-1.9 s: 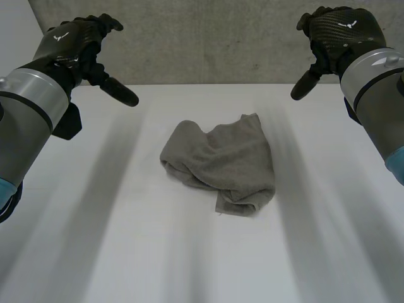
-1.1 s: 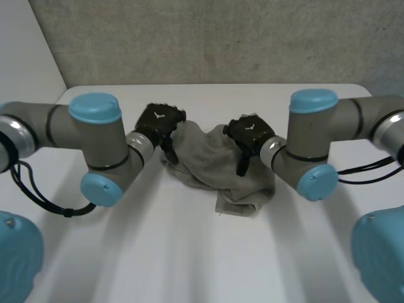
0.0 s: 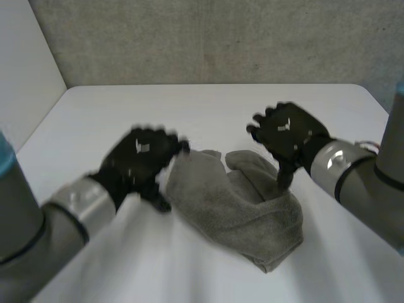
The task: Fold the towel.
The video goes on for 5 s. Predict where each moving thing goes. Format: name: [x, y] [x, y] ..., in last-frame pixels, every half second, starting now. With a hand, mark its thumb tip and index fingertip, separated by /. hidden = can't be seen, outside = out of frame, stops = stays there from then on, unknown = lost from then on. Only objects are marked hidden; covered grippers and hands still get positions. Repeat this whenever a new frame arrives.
gray towel: [236, 207] [236, 207] [232, 186] [212, 42] [230, 116] [235, 158] [235, 185] [234, 199] [221, 196] [129, 54] [167, 109]
left robot hand: [167, 209]/[187, 148] [202, 188]/[221, 141] [190, 144]/[203, 121] [135, 72]/[134, 56] [153, 161]/[154, 119] [155, 173]/[158, 136] [150, 160]/[154, 138] [135, 172]/[141, 154] [124, 160]/[132, 140] outside outside
right robot hand: [282, 188]/[249, 129] [261, 195]/[228, 157] [252, 137]/[237, 119] [298, 61]/[285, 40] [286, 158]/[265, 133] [295, 194]/[259, 161] [311, 209]/[260, 166] [283, 162]/[258, 103] [260, 191]/[245, 173] outside outside

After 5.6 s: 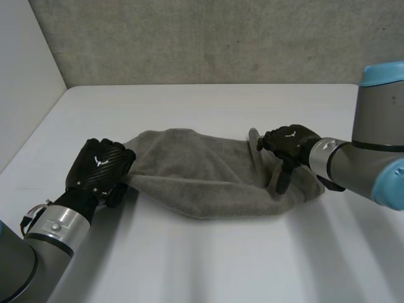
gray towel: [212, 175] [216, 176] [218, 179] [218, 182] [218, 183] [218, 183] [237, 148] [223, 134] [210, 119] [200, 113] [203, 142]
left robot hand: [114, 203]/[128, 174] [112, 203]/[126, 174] [113, 201]/[127, 174] [115, 196]/[129, 173] [116, 206]/[132, 181] [116, 210]/[132, 182] [97, 172]/[110, 146] [99, 156]/[112, 132] [101, 140]/[113, 117] [103, 137]/[115, 114] [103, 182]/[118, 159]
right robot hand: [280, 191]/[259, 148] [297, 185]/[280, 163] [307, 187]/[289, 171] [311, 194]/[292, 174] [314, 213]/[291, 191] [311, 199]/[295, 176] [362, 103]/[343, 69] [339, 103]/[323, 74] [315, 104]/[302, 79] [302, 111]/[292, 91] [331, 146]/[326, 128]

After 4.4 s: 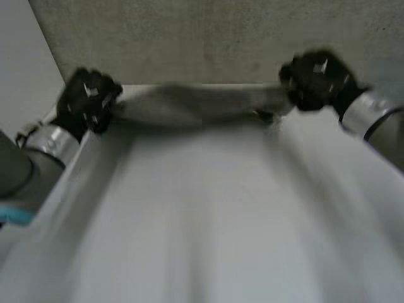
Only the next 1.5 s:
gray towel: [199, 107] [203, 137] [204, 151] [203, 155]
left robot hand: [103, 128]/[115, 105] [103, 173]/[117, 150] [99, 196]/[114, 173] [92, 204]/[107, 181]
right robot hand: [297, 104]/[285, 83] [325, 139]/[319, 121] [340, 155]/[336, 137] [346, 158]/[342, 140]

